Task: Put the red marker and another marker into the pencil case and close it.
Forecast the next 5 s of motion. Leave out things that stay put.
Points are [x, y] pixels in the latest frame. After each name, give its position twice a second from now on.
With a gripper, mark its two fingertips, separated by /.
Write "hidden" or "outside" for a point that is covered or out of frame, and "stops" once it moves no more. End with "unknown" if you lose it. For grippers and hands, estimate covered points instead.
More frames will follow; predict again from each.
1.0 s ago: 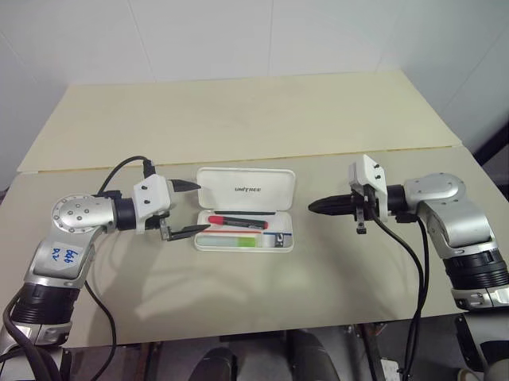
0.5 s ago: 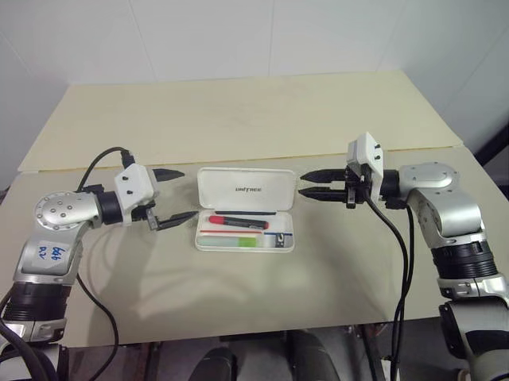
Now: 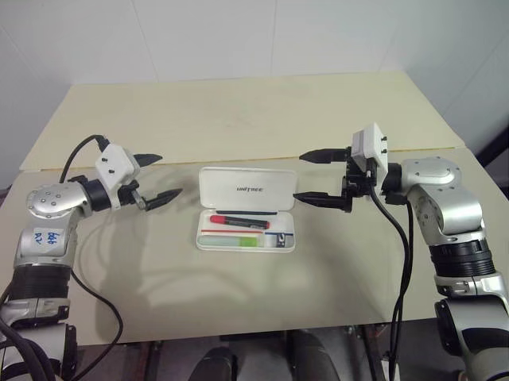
white pencil case: [245, 210] [245, 210] [245, 210] [246, 213] [245, 224] [246, 229] stops
left gripper: [163, 157]/[183, 189] [176, 162]/[180, 167] [197, 165]/[199, 167] [208, 175]/[209, 179] [213, 194]/[213, 198] [219, 210]/[218, 213] [228, 224]/[227, 227] [238, 234]/[236, 237] [246, 229]/[245, 232] [251, 226]/[250, 229] [231, 197]/[232, 206]
right gripper: [299, 157]/[293, 195] [305, 162]/[297, 199] [305, 164]/[298, 202] stops

